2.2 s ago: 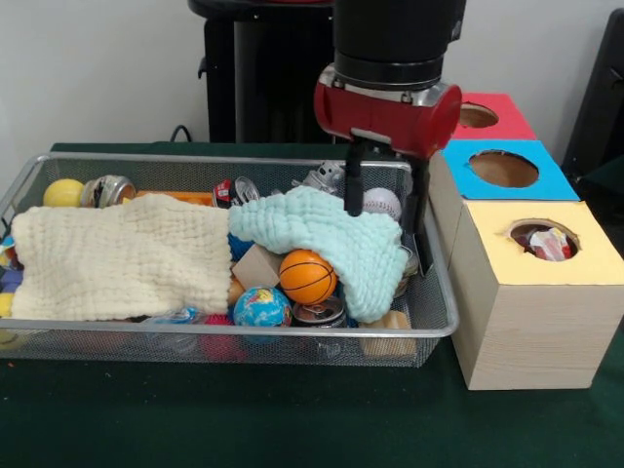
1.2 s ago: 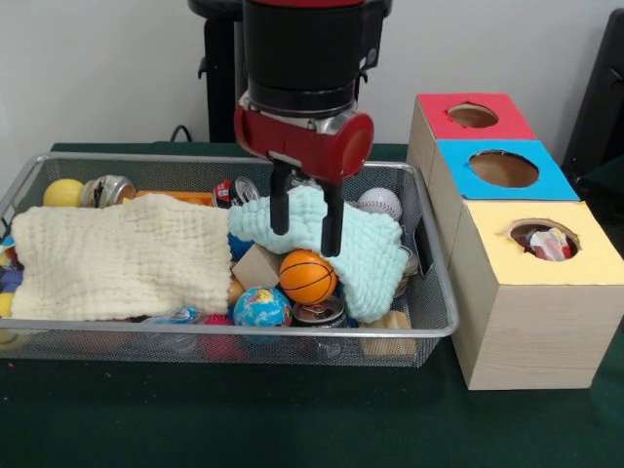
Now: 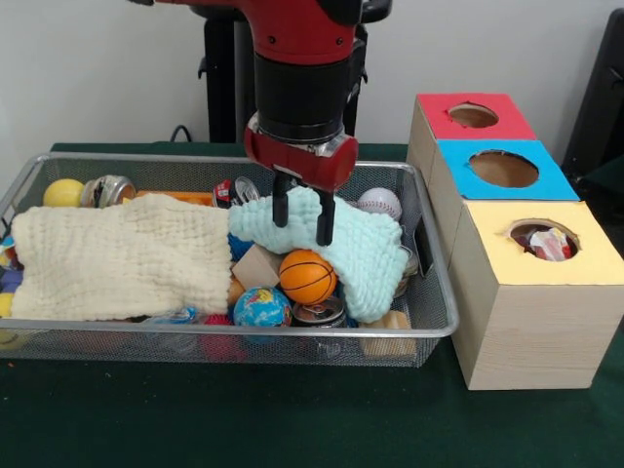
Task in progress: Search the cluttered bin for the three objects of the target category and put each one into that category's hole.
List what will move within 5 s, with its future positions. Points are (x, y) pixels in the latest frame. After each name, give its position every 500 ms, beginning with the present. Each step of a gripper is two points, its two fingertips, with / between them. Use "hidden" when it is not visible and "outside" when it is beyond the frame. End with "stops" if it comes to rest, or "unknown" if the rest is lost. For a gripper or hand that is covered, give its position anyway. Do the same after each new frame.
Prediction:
mint green cloth: (331, 243) (340, 245) (353, 253) (361, 256) (378, 240) (395, 187) (400, 169) (363, 167) (295, 183) (262, 195) (242, 204)
green spiky puffer ball: hidden hidden hidden (331, 229) (344, 225) (349, 228) (352, 237) stops
small orange basketball: (308, 277) (311, 270) (312, 272) (304, 271) (298, 270) stops
gripper: (312, 240)/(280, 226) (324, 240)/(293, 228) (331, 256)/(305, 249) (328, 258)/(328, 258) (366, 235)/(366, 235) (386, 147)/(386, 147) (386, 119)/(386, 119) (335, 117)/(335, 117) (265, 133)/(265, 133) (219, 142)/(219, 142) (191, 150)/(191, 150)

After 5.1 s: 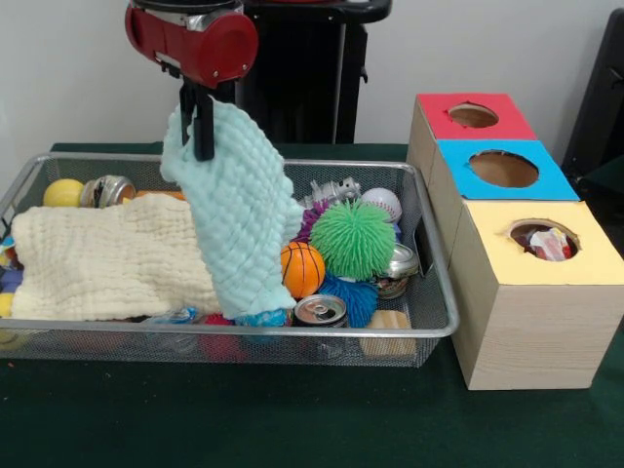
mint green cloth: (238, 206) (223, 231) (219, 245) (219, 268) (213, 294) stops
gripper: (189, 154)/(189, 154) (178, 188)/(178, 188) (176, 195)/(175, 195) (204, 203)/(172, 190) (206, 208)/(173, 196) (266, 200)/(229, 189) (380, 179)/(339, 171) (387, 201)/(348, 193) (384, 241)/(348, 234) (383, 258)/(349, 250) (382, 263)/(358, 258)

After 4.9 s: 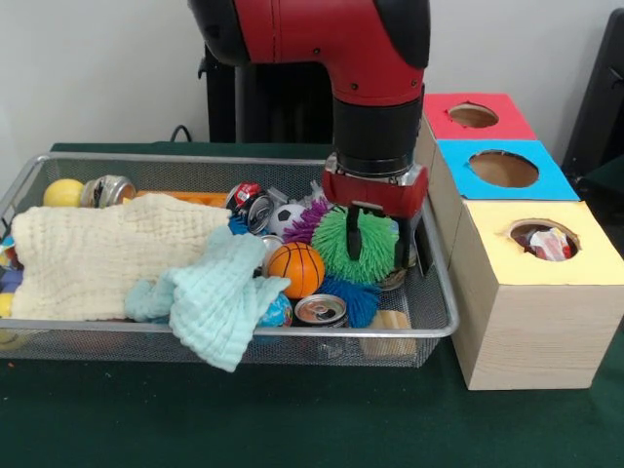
green spiky puffer ball: (355, 245) (357, 244) (354, 239) (371, 180) (352, 76) (300, 100) (281, 153) (291, 184) (290, 201) (284, 207) (288, 209)
gripper: (391, 266)/(356, 258) (358, 256)/(358, 256) (353, 249)/(353, 249) (359, 156)/(359, 156) (344, 47)/(344, 47) (294, 59)/(294, 59) (272, 127)/(272, 127) (278, 160)/(278, 160) (281, 179)/(281, 179) (266, 191)/(266, 191) (269, 189)/(269, 189)

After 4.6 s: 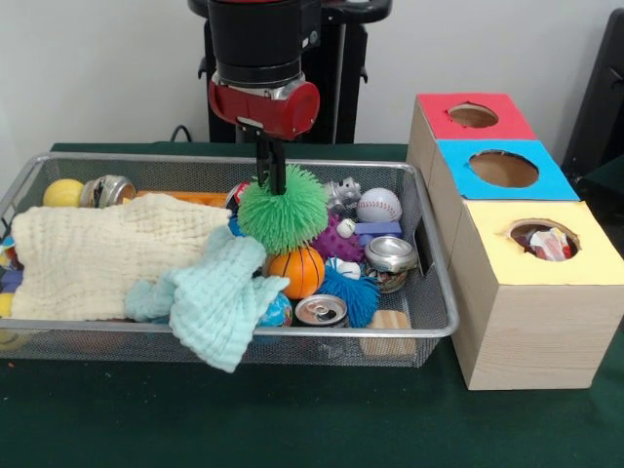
green spiky puffer ball: (283, 209) (290, 209) (349, 211) (377, 222) stops
small orange basketball: (296, 270) (296, 270) (316, 265) (300, 269) stops
gripper: (266, 190)/(266, 190) (277, 189)/(277, 189) (350, 189)/(350, 189) (441, 186)/(404, 180) (436, 188)/(399, 181) (421, 184)/(384, 176) (372, 162)/(337, 153) (284, 172)/(253, 159) (205, 240)/(175, 225) (179, 304)/(149, 289) (179, 324)/(147, 308)

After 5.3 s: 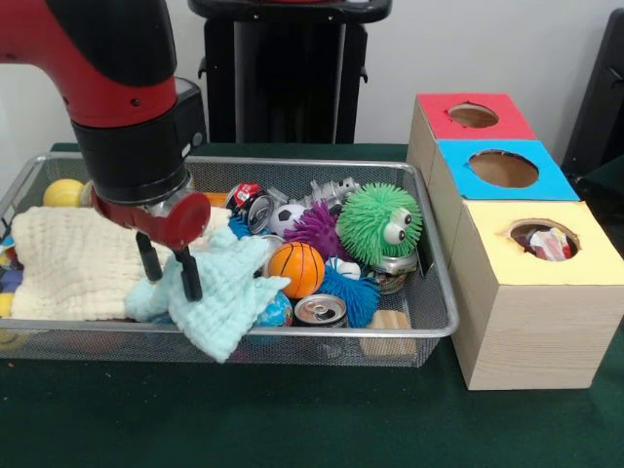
mint green cloth: (210, 292) (202, 284) (199, 282) (200, 283) (200, 283) (199, 283) (199, 283) (204, 283) (226, 284) (242, 288) (214, 284)
cream cloth: (124, 259) (124, 259) (122, 262) (119, 265) (119, 267) (119, 268) (121, 266) (128, 254) (185, 234) (261, 164) (354, 127)
gripper: (182, 290)/(152, 276) (141, 257)/(114, 243) (72, 300)/(44, 288) (71, 338)/(41, 329) (74, 340)/(44, 331) (57, 340)/(57, 340) (61, 341)/(61, 341) (112, 294)/(112, 294) (210, 193)/(210, 193) (290, 82)/(290, 82) (381, 20)/(381, 20)

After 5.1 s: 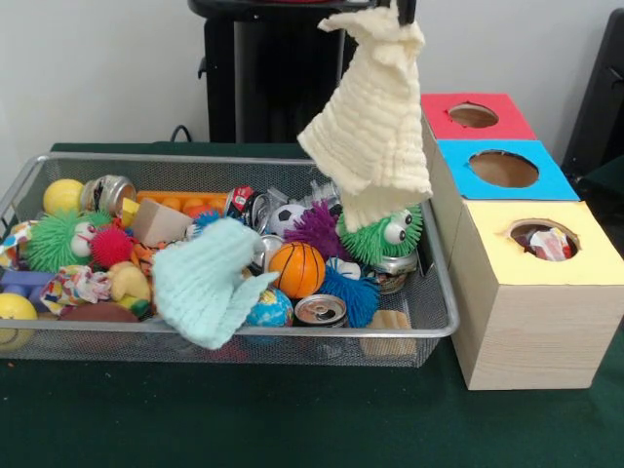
mint green cloth: (209, 283) (186, 277) stops
cream cloth: (372, 120) (357, 164) (361, 227) (357, 245) stops
gripper: (384, 20)/(384, 20) (364, 78)/(364, 78) (348, 141)/(342, 139) (353, 161)/(316, 149) (326, 178)/(291, 165) (244, 230)/(214, 214) (191, 259)/(164, 242) (162, 281)/(136, 263) (129, 288)/(105, 270) (69, 276)/(47, 259) (18, 267)/outside

